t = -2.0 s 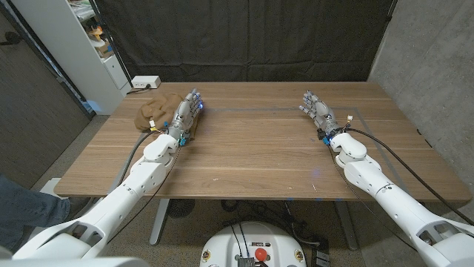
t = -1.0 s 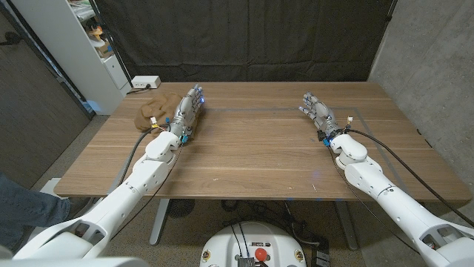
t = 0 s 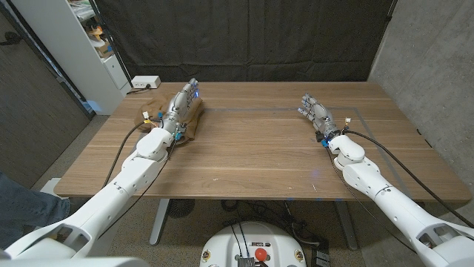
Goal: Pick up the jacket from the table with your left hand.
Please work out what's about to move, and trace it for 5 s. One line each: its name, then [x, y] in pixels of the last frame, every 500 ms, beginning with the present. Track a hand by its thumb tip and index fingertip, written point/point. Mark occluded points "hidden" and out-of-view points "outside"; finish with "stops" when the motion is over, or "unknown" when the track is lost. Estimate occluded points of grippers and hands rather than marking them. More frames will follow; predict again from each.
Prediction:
left robot hand: [196, 82]/[193, 79] [190, 81]/[188, 78] [185, 80]/[183, 77] [180, 79]/[178, 76] [175, 78]/[174, 75] [170, 77]/[169, 74] [166, 76]/[165, 73] [163, 75]/[162, 73] [162, 74]/[159, 72] [159, 73]/[154, 70] [155, 72]/[148, 67]

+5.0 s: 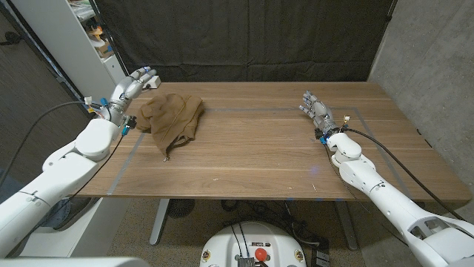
left robot hand: [155, 72]/[148, 67] [156, 72]/[148, 66] [158, 72]/[149, 65] [160, 74]/[149, 64] [162, 76]/[150, 65] [162, 77]/[149, 65] [162, 79]/[148, 67] [161, 81]/[147, 68] [163, 83]/[147, 70] [167, 85]/[150, 70] [171, 87]/[153, 70]

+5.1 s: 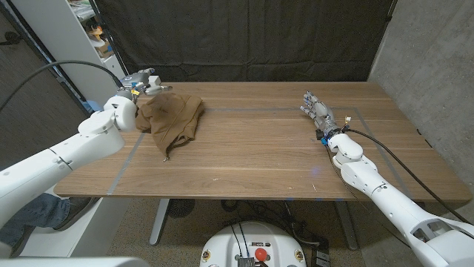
left robot hand: [172, 88]/[154, 70] [174, 91]/[157, 76] [175, 95]/[160, 81] [177, 100]/[162, 87] [179, 105]/[165, 94] [180, 110]/[167, 98] [183, 112]/[170, 100] [184, 114]/[172, 102] [186, 116]/[173, 105] [187, 117]/[176, 105] [188, 117]/[178, 106]

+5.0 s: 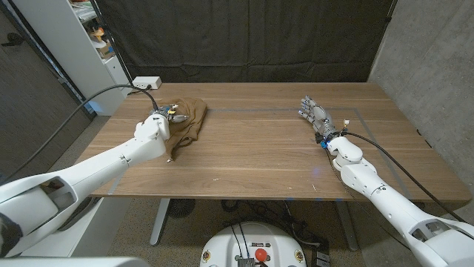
brown jacket: [176, 122] [176, 122] [177, 124] [178, 126] [179, 127] [179, 126] [180, 125] [180, 122] [180, 118] [180, 114] [180, 111]
left robot hand: [188, 117]/[178, 106] [187, 118]/[179, 105] [185, 119]/[179, 106] [183, 121]/[178, 106] [181, 121]/[178, 106] [179, 116]/[177, 103] [178, 110]/[177, 97] [178, 103]/[176, 91] [178, 97]/[176, 85] [178, 91]/[177, 79] [178, 86]/[177, 73]
right robot hand: [311, 101]/[307, 96] [311, 101]/[306, 95] [311, 100]/[306, 94] [310, 99]/[305, 94] [311, 98]/[305, 93] [312, 96]/[306, 91] [313, 95]/[307, 89] [315, 94]/[309, 89] [316, 93]/[311, 88] stops

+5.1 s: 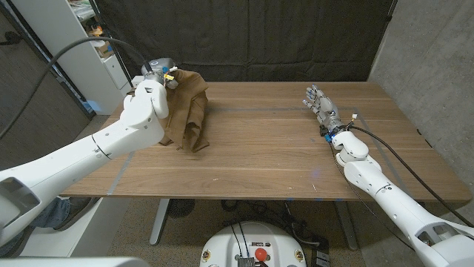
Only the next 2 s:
brown jacket: [180, 111] [181, 107] [183, 103] [184, 100] [184, 96]
left robot hand: [178, 85]/[177, 72] [176, 77]/[176, 65] [174, 70]/[175, 58] [173, 63]/[173, 51] [171, 56]/[171, 44]

